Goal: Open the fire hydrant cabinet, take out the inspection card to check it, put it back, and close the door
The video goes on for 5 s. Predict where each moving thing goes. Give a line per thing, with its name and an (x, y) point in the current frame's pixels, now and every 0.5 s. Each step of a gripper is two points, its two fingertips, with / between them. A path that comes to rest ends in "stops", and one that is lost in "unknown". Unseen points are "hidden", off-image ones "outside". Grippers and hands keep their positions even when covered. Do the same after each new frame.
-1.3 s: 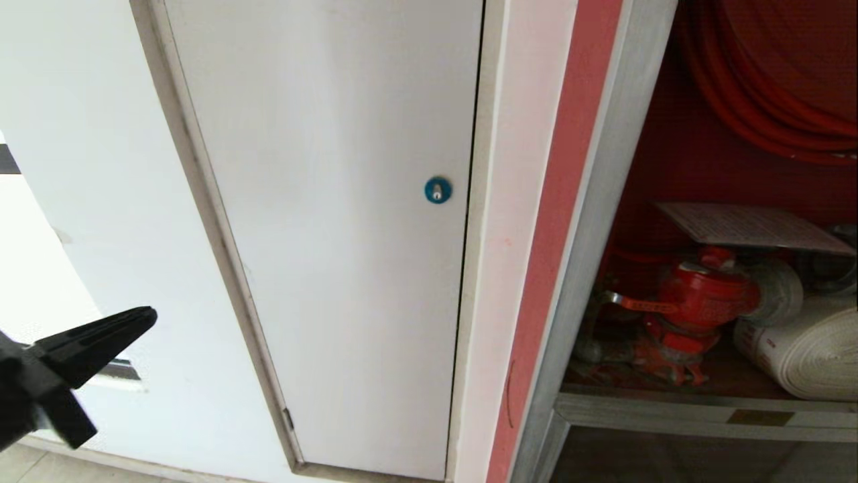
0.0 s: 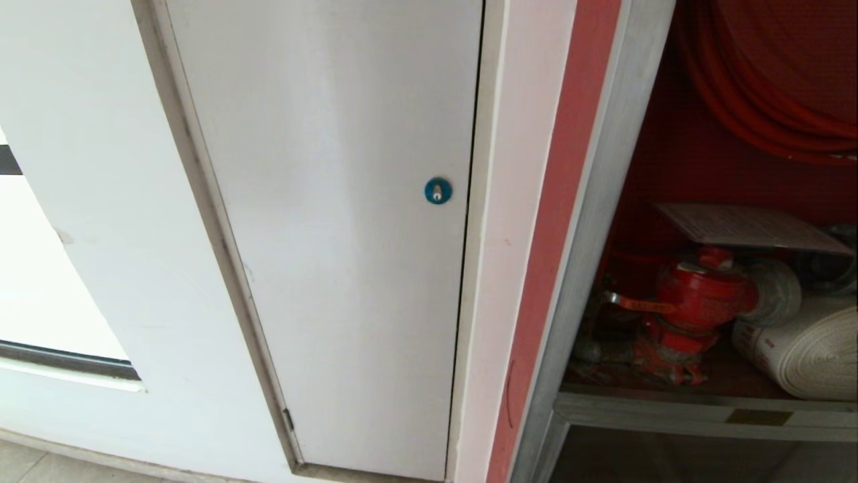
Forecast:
metal-framed glass cabinet door: hidden hidden hidden hidden hidden (800, 381) (768, 292) (736, 203) (717, 150) stops

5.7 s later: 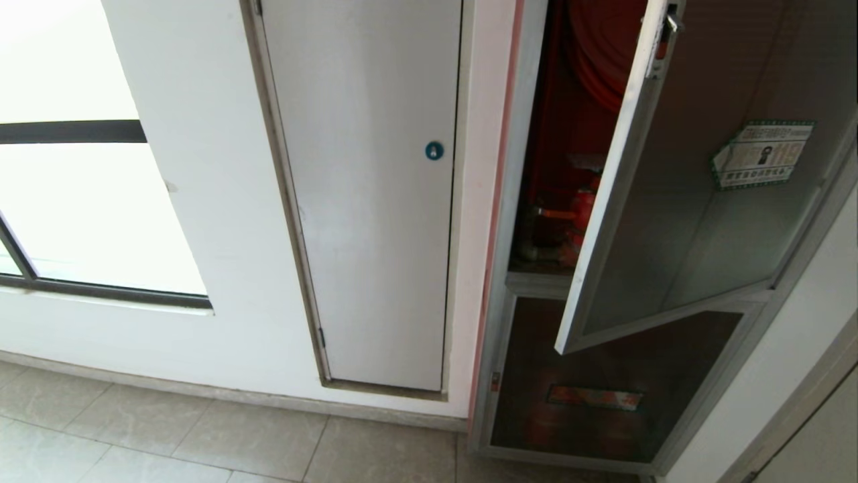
right gripper: outside outside outside (709, 298)/(708, 310) (572, 248)/(571, 259) (538, 212)/(536, 222) (553, 186)/(550, 195) (567, 168)/(564, 177) (580, 151)/(577, 161) (593, 138)/(590, 148) (604, 130)/(601, 140)

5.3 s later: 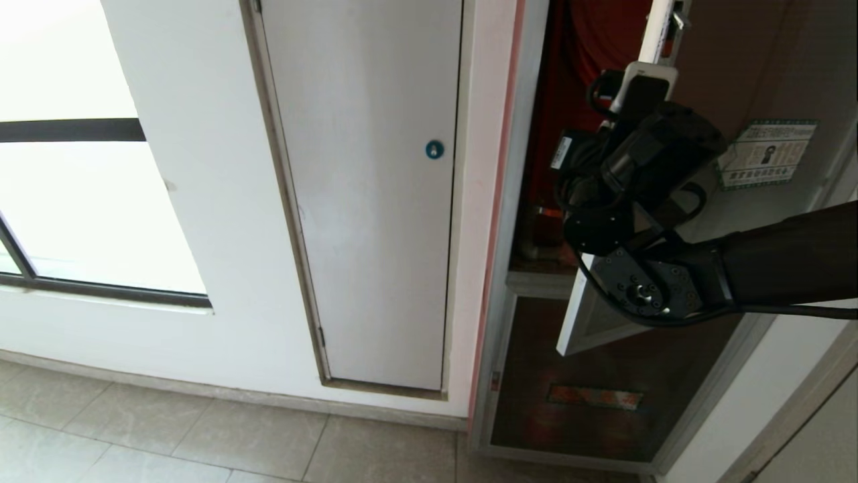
metal-framed glass cabinet door: (721, 152) (734, 173) (747, 194) (764, 219) (787, 254) (809, 288) (823, 308) stops
right gripper: (610, 126)/(607, 136) (646, 117)/(643, 126) (681, 108)/(679, 116) (705, 102)/(702, 110) outside outside outside outside outside outside outside

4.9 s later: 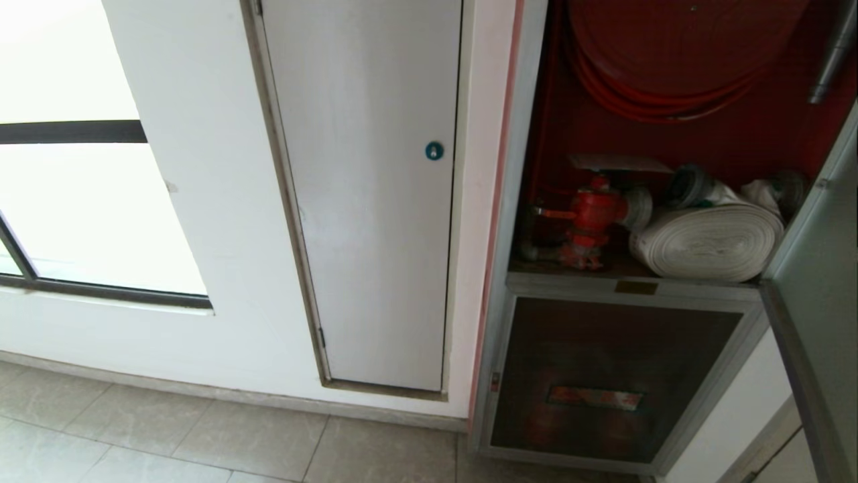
metal-framed glass cabinet door: (823, 302) (824, 296) (823, 278) (823, 272) stops

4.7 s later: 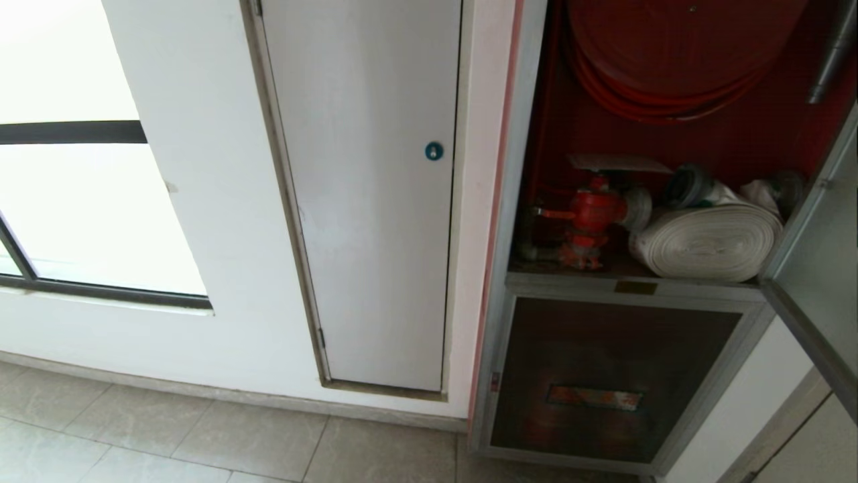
metal-framed glass cabinet door: (823, 268) (823, 268) (823, 268) (823, 268) (823, 268) (831, 286) (839, 303) hidden hidden hidden hidden

